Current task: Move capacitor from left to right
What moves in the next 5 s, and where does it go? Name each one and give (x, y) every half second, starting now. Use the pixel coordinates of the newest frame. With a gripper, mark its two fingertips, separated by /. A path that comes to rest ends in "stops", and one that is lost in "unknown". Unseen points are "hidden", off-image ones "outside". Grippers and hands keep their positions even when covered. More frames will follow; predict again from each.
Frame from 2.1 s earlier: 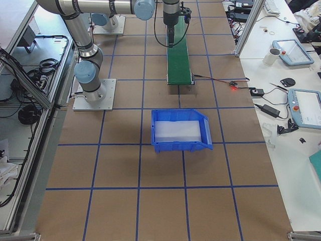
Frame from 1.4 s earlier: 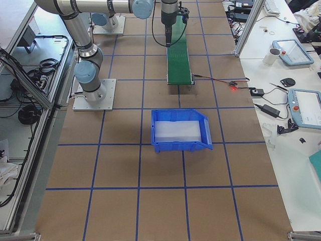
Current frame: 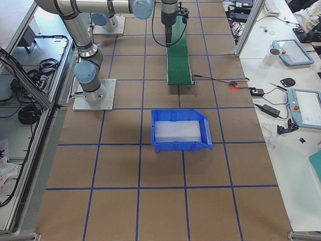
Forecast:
robot's left gripper: outside/(166, 1) outside/(166, 1) outside outside outside outside outside outside outside outside outside/(166, 0)
robot's right gripper: (168, 37)/(168, 47) (168, 38)/(169, 48) (168, 38)/(168, 47) (168, 38)/(168, 47) (168, 38)/(168, 48) (170, 38)/(170, 48) (169, 41)/(169, 51) (172, 41)/(172, 52) (178, 45)/(178, 57) (181, 50)/(182, 61) (180, 52)/(180, 64)

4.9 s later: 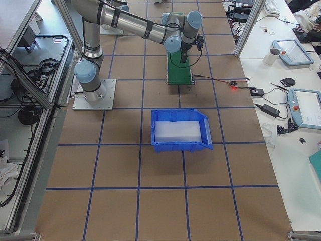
robot's left gripper: outside outside outside/(166, 0) outside/(166, 1) outside/(165, 1) outside/(163, 0) outside outside outside (173, 3)/(173, 5) (173, 12)/(173, 14)
robot's right gripper: (181, 51)/(181, 63) (178, 55)/(178, 66) (177, 55)/(177, 67) (177, 55)/(177, 67) (178, 55)/(178, 67) (181, 56)/(181, 67) (183, 57)/(183, 68) stops

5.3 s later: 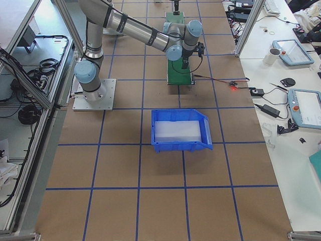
small dark capacitor: (177, 14) (177, 15) (177, 16) (177, 19) (177, 22) hidden hidden hidden hidden hidden hidden
robot's left gripper: (176, 14)/(177, 16) (178, 15)/(178, 17) (177, 17)/(177, 18) (177, 18)/(177, 20) (176, 17)/(177, 21) (175, 10)/(178, 14) outside outside outside outside outside

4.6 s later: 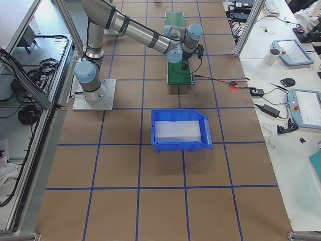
small dark capacitor: hidden hidden hidden hidden hidden hidden hidden (181, 68) (182, 69) (179, 85) (176, 105)
robot's right gripper: (182, 58)/(182, 69) (182, 58)/(182, 69) (182, 58)/(182, 69) (182, 57)/(182, 68) (181, 56)/(181, 68) (181, 57)/(180, 69) (181, 58)/(180, 69) (181, 67)/(181, 71) (182, 68)/(182, 72) (178, 77)/(180, 81) (170, 102)/(171, 107)

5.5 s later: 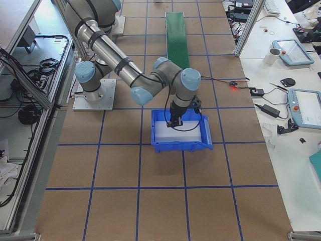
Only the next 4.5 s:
small dark capacitor: (172, 125) (183, 122) (184, 125) (182, 129) (180, 131) (180, 133) (180, 135) stops
robot's right gripper: (172, 122)/(173, 127) (182, 120)/(182, 125) (185, 122)/(186, 127) (181, 127)/(182, 132) (179, 130)/(180, 134) (179, 128)/(180, 135) (177, 116)/(179, 130) (173, 83)/(174, 96) (175, 52)/(176, 62) (168, 35)/(170, 44)

